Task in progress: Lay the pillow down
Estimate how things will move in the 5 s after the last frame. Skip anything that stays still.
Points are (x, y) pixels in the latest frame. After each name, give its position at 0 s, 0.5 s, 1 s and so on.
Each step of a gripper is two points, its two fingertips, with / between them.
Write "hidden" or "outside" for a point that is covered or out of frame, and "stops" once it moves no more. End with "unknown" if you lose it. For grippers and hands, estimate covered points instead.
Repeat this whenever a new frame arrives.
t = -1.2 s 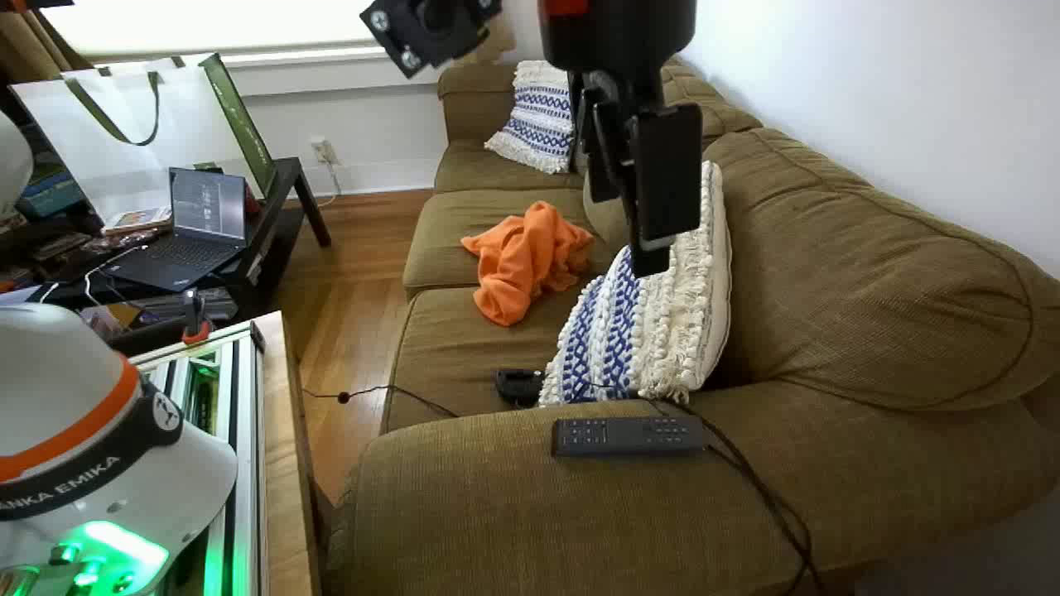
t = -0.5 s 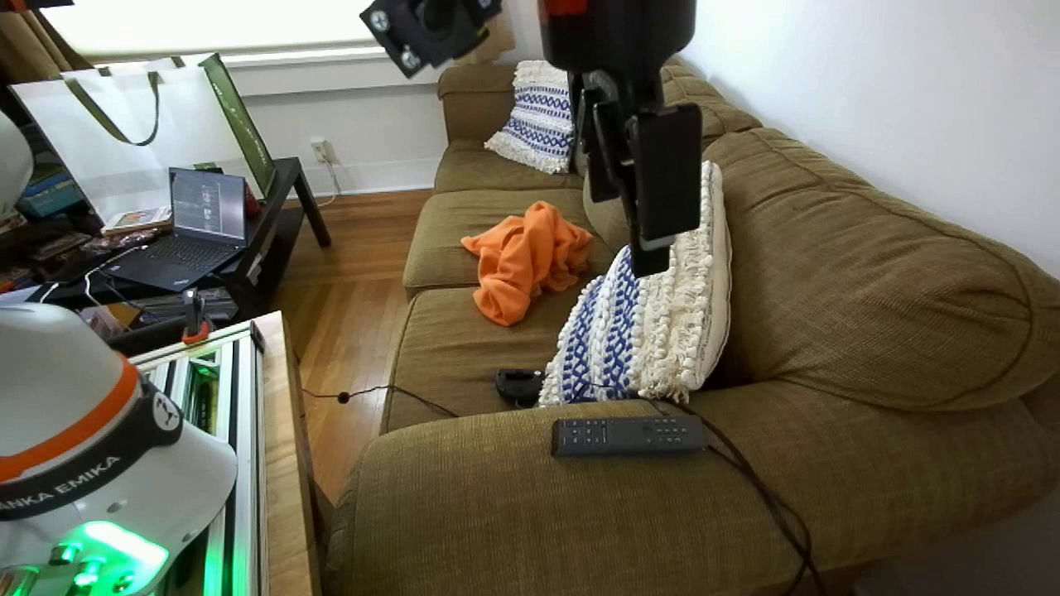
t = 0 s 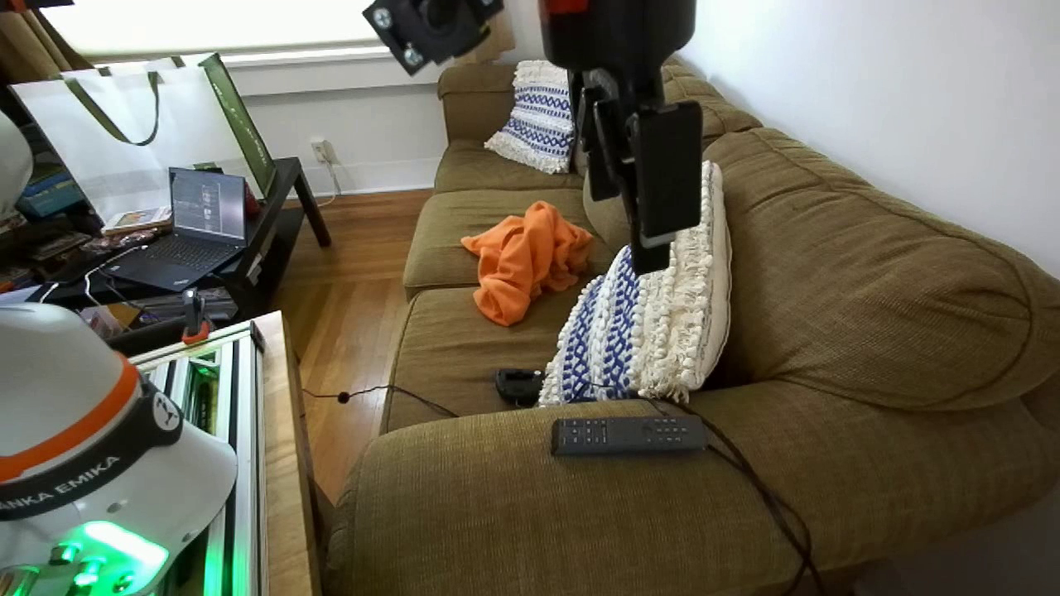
gripper: (651, 268)/(607, 203) (625, 183)/(574, 150) (643, 186)/(588, 158) (681, 217)/(625, 191) (699, 247)/(646, 223) (723, 270)/(668, 248) (723, 269)/(667, 249) (723, 285)/(669, 266) (719, 299)/(668, 279) (696, 297)/(663, 282) (672, 272)/(659, 266)

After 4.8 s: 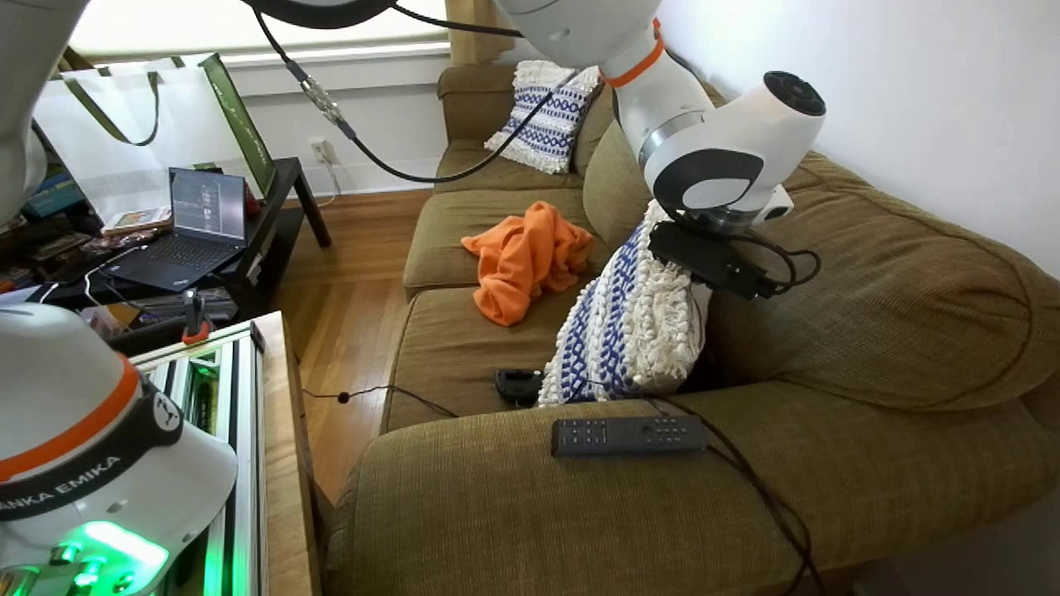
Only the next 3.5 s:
blue and white fringed pillow: (638, 308) (623, 297) (621, 262) (546, 296) (515, 320) (503, 329) stops
gripper: (680, 286)/(663, 278) (655, 239)/(646, 235) (617, 159)/(608, 156) (608, 123)/(599, 120) (627, 187)/(611, 180) (612, 243)/(576, 217) (607, 230)/(569, 195) (646, 194)/(599, 163)

